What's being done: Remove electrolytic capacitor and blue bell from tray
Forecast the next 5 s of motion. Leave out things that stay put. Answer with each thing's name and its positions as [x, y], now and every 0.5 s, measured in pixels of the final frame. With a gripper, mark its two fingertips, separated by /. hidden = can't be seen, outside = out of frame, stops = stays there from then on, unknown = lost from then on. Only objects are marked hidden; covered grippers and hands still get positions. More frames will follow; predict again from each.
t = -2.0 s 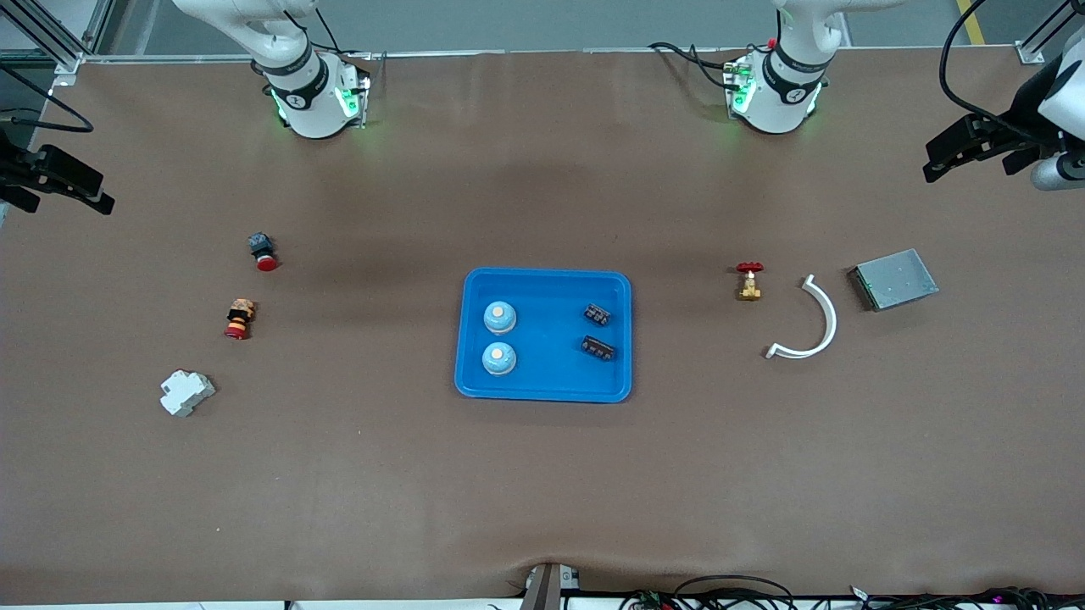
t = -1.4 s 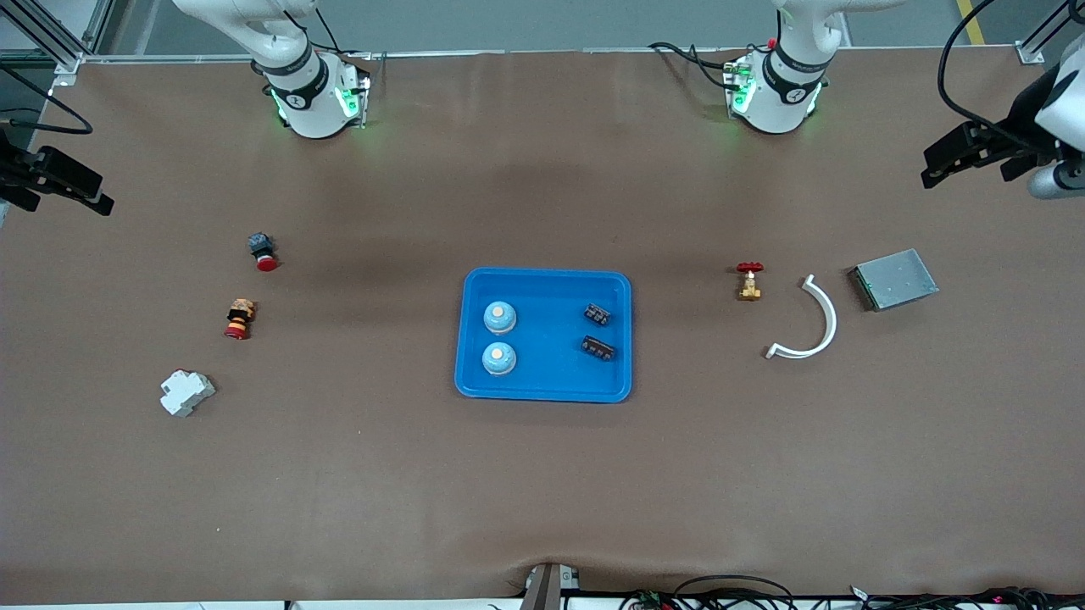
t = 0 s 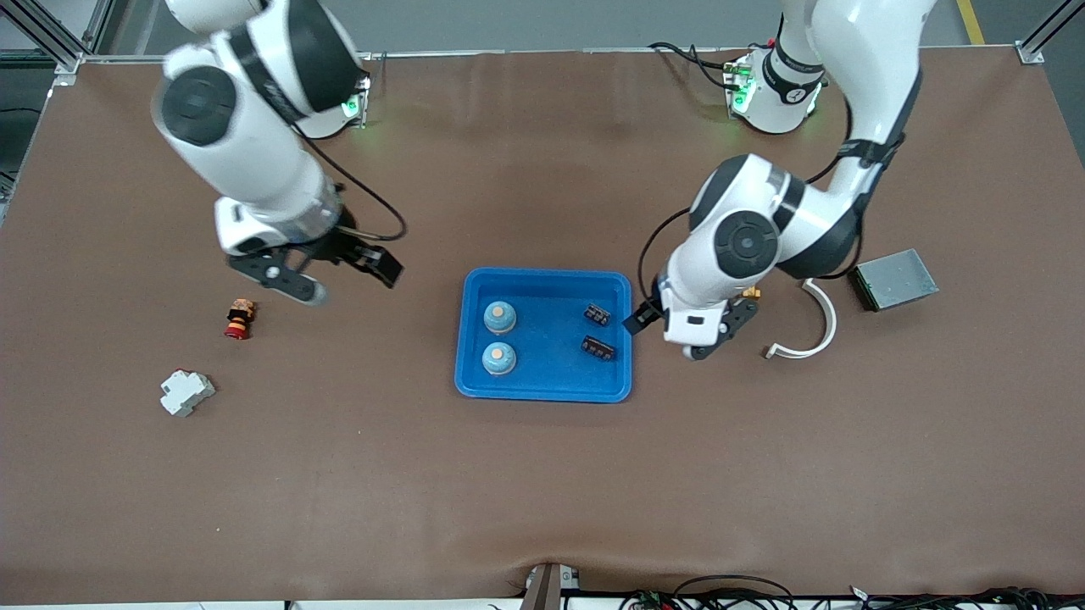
blue bell: [498, 358] [498, 358] [498, 358] [498, 358] [498, 358] [498, 358] [498, 358] [481, 359] [429, 364] [377, 369] [327, 365]
short black capacitor: [597, 313] [597, 313] [597, 313] [597, 313] hidden hidden hidden hidden hidden hidden [790, 319]
robot's left gripper: [635, 322]/[672, 290] [595, 325]/[623, 289] [588, 322]/[610, 284] [587, 316]/[604, 284] [589, 321]/[604, 294] [592, 315]/[599, 302] [617, 322]/[625, 307] [745, 323]/[755, 309] [791, 311]/[801, 299] [799, 308]/[810, 296] [783, 320]/[797, 305]
robot's right gripper: [343, 260]/[392, 281] [430, 288]/[473, 315] [458, 328]/[498, 353] [466, 340]/[506, 364] [477, 349]/[517, 370] [473, 354]/[513, 373] [476, 352]/[514, 372] [483, 357]/[510, 370] [487, 337]/[514, 353] [408, 355]/[442, 360] [320, 371]/[355, 367]

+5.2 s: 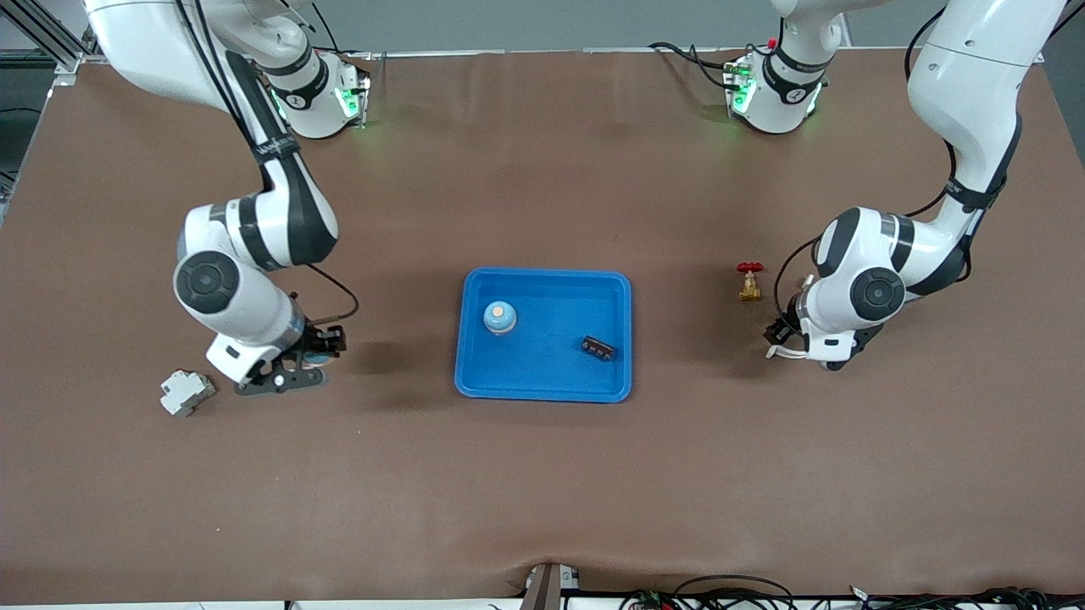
blue bell: [307, 354] [280, 336] [276, 331] [291, 327] stops
long black capacitor: [598, 347] [598, 347] [598, 347] [598, 347] [600, 348] [602, 350] [604, 351] hidden hidden [854, 368] [859, 371]
robot's left gripper: [774, 328]/[797, 304] [761, 337]/[794, 304] [659, 349]/[685, 309] [609, 371]/[626, 331] [596, 362]/[611, 327] [592, 360]/[599, 342] [609, 365]/[614, 352] [700, 370]/[709, 356] [790, 367]/[800, 355] [844, 368]/[856, 358] [851, 373]/[862, 364]
robot's right gripper: [302, 358]/[336, 353] [264, 344]/[295, 337] [260, 336]/[290, 329] [278, 335]/[307, 329] [270, 339]/[313, 330] [330, 346]/[374, 346] [439, 317]/[482, 326] [475, 306]/[516, 317] [479, 312]/[519, 325] [480, 312]/[520, 324] [489, 318]/[517, 327]

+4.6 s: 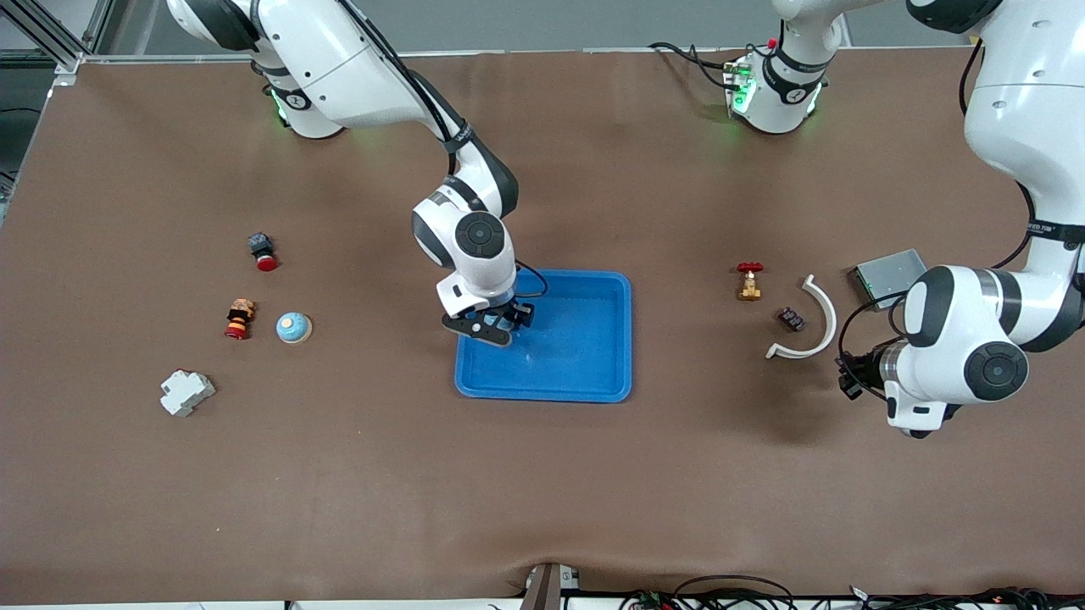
blue bell: [498, 317] [502, 322] [428, 352] [349, 380] [289, 395] [280, 396] [280, 388] [280, 380] stops
robot's left gripper: [846, 371]/[857, 360] [850, 373]/[861, 364] [842, 374]/[854, 365] [829, 382]/[861, 358] [832, 378]/[873, 350] [840, 376]/[883, 348] [858, 365]/[905, 335] [871, 363]/[921, 334] [900, 340]/[957, 311] [916, 328]/[977, 300] [921, 329]/[983, 302]
robot's right gripper: [482, 313]/[517, 324] [490, 320]/[518, 330] [446, 341]/[477, 350] [335, 381]/[369, 380] [265, 403]/[297, 395] [269, 404]/[299, 395] [261, 400]/[291, 390] [266, 385]/[296, 375] [268, 378]/[297, 368] [265, 381]/[295, 371] [263, 386]/[293, 377]

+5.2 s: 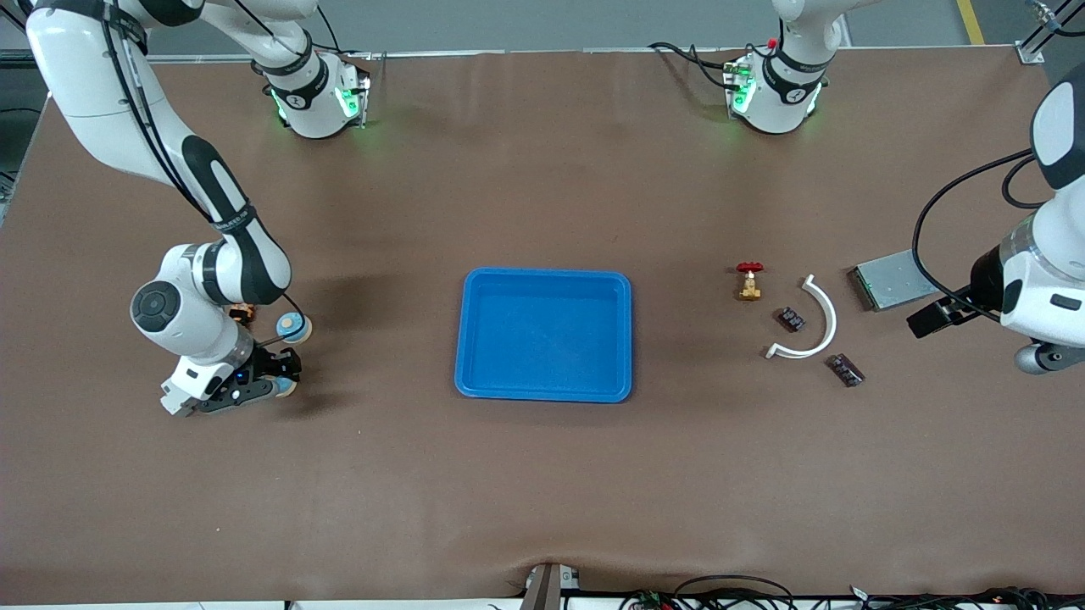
robot's left gripper: [918, 330]/[979, 303] [922, 313]/[987, 289] [948, 272]/[1022, 252] [959, 229]/[1035, 213] [964, 192]/[1042, 183] [963, 192]/[1040, 184] [964, 203]/[1042, 197] [974, 209]/[1053, 202] [932, 201]/[1001, 199] [931, 190]/[1005, 186] [951, 186]/[1027, 181]
robot's right gripper: [265, 387]/[294, 378] [260, 386]/[301, 373] [238, 383]/[283, 368] [211, 383]/[259, 369] [197, 350]/[247, 341] [155, 320]/[211, 313] [111, 292]/[172, 285] [61, 253]/[128, 246] [42, 220]/[112, 213] stops

